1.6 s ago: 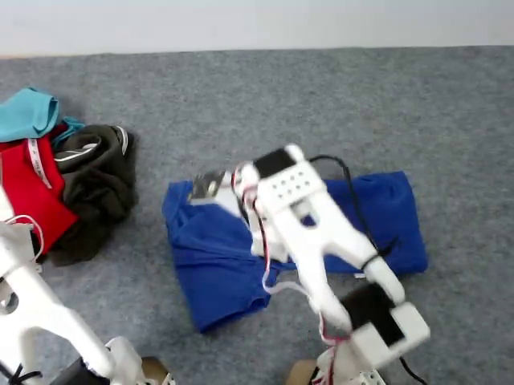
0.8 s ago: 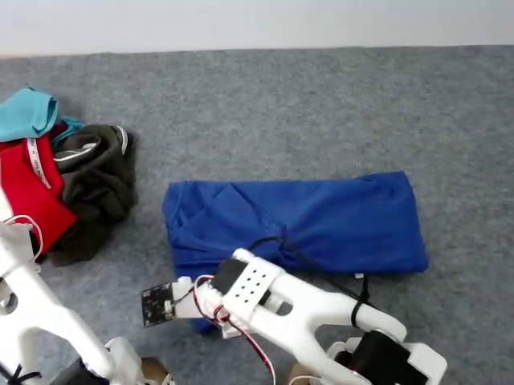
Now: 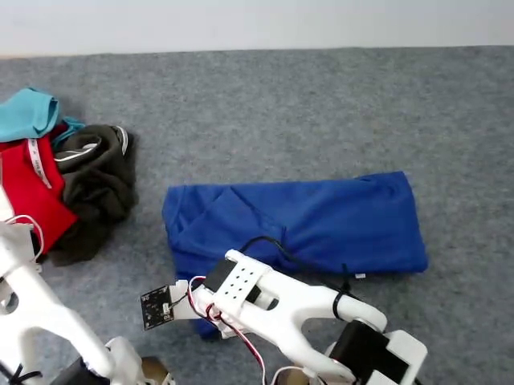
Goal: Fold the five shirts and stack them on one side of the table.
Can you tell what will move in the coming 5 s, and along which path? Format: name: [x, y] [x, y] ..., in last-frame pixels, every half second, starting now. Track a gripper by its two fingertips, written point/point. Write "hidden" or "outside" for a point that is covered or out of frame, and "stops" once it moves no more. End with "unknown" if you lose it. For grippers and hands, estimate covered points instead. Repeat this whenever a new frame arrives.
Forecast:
blue shirt: [285, 238] [292, 235] [297, 230] [298, 230] [299, 229] [299, 229] [299, 229] [299, 229] [299, 229] [301, 229] [337, 228]
left gripper: [24, 250]/[14, 252] [24, 250]/[14, 252] [24, 250]/[14, 252] [24, 250]/[14, 252] [24, 250]/[14, 252] [27, 251]/[18, 253] [33, 253]/[24, 254] [33, 252]/[24, 254] [38, 247]/[28, 249] [45, 242]/[35, 244] [44, 240]/[34, 242]
right gripper: [224, 314]/[226, 320] [225, 277]/[227, 283] [227, 236]/[229, 242] [242, 220]/[245, 226] [251, 204]/[256, 215] [268, 189]/[277, 206] [341, 183]/[338, 196] [387, 194]/[368, 209] [389, 206]/[372, 217] [387, 211]/[379, 215] [430, 211]/[422, 214]

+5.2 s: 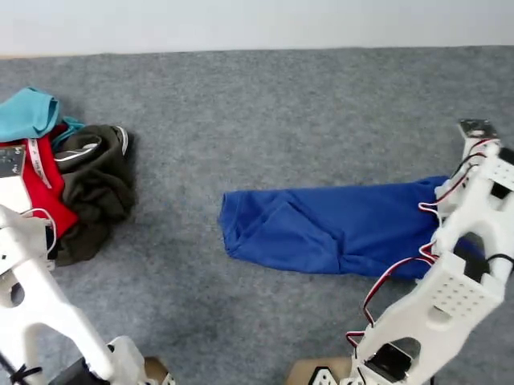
blue shirt: [358, 228] [344, 228] [312, 227] [290, 227] [284, 227] stops
right gripper: [454, 210]/[447, 213] [418, 197]/[412, 200] [334, 186]/[328, 191] [272, 192]/[267, 197] [251, 201]/[247, 205] [229, 208]/[226, 213] [238, 216]/[233, 225] [247, 225]/[240, 237] [262, 226]/[254, 242] [282, 216]/[273, 236] [260, 233]/[252, 249]

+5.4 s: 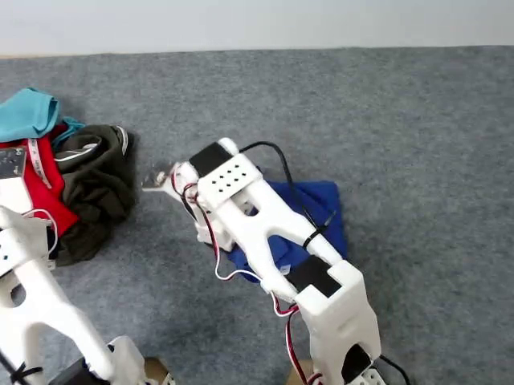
right gripper: [231, 241]/[227, 250] [275, 194]/[271, 201] [231, 195]/[228, 201] [235, 182]/[232, 188] [238, 173]/[235, 179] [240, 177]/[237, 184] [241, 225]/[238, 232] [243, 247]/[240, 255] [266, 231]/[263, 239] [274, 230]/[270, 237] [245, 237]/[241, 244]

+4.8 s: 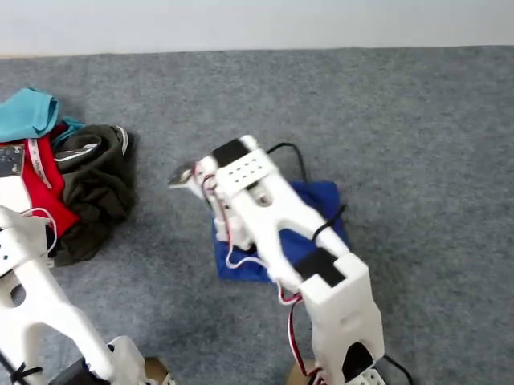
right gripper: [253, 242]/[249, 249] [233, 229]/[230, 236] [255, 237]/[251, 244] [250, 218]/[246, 224] [245, 198]/[242, 205] [238, 181]/[235, 188] [231, 170]/[228, 177] [223, 181]/[220, 188] [218, 181]/[215, 188] [233, 205]/[229, 211] [244, 243]/[240, 250]

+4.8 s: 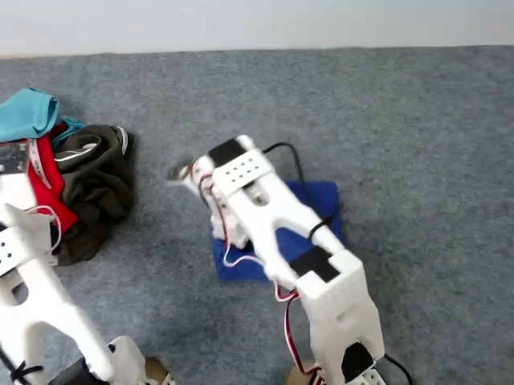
left gripper: [48, 237]/[39, 238] [51, 235]/[42, 237] [54, 235]/[44, 237] [56, 238]/[47, 239] [59, 240]/[49, 242] [60, 241]/[50, 243] [60, 242]/[50, 243] [61, 243]/[51, 245] stops
right gripper: [250, 241]/[246, 247] [234, 247]/[231, 254] [234, 246]/[230, 253] [256, 235]/[252, 241] [277, 223]/[273, 229] [294, 226]/[295, 236] [310, 232]/[318, 249] [319, 239]/[332, 261] [322, 246]/[335, 269] [341, 249]/[349, 274] [343, 228]/[351, 253]

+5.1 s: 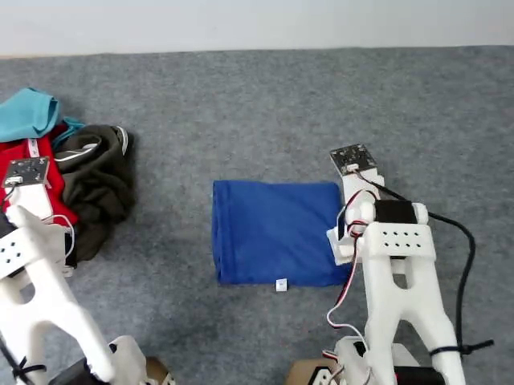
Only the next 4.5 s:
blue shirt: [279, 233] [275, 233] [273, 232] [282, 228] [330, 205] [351, 184] stops
right gripper: [343, 223]/[351, 248] [322, 231]/[330, 255] [312, 239]/[319, 258] [329, 238]/[333, 247] [383, 196]/[388, 202] [398, 151]/[405, 159] [395, 142]/[403, 161] [382, 157]/[363, 185] [377, 169]/[350, 191] [371, 176]/[344, 192]

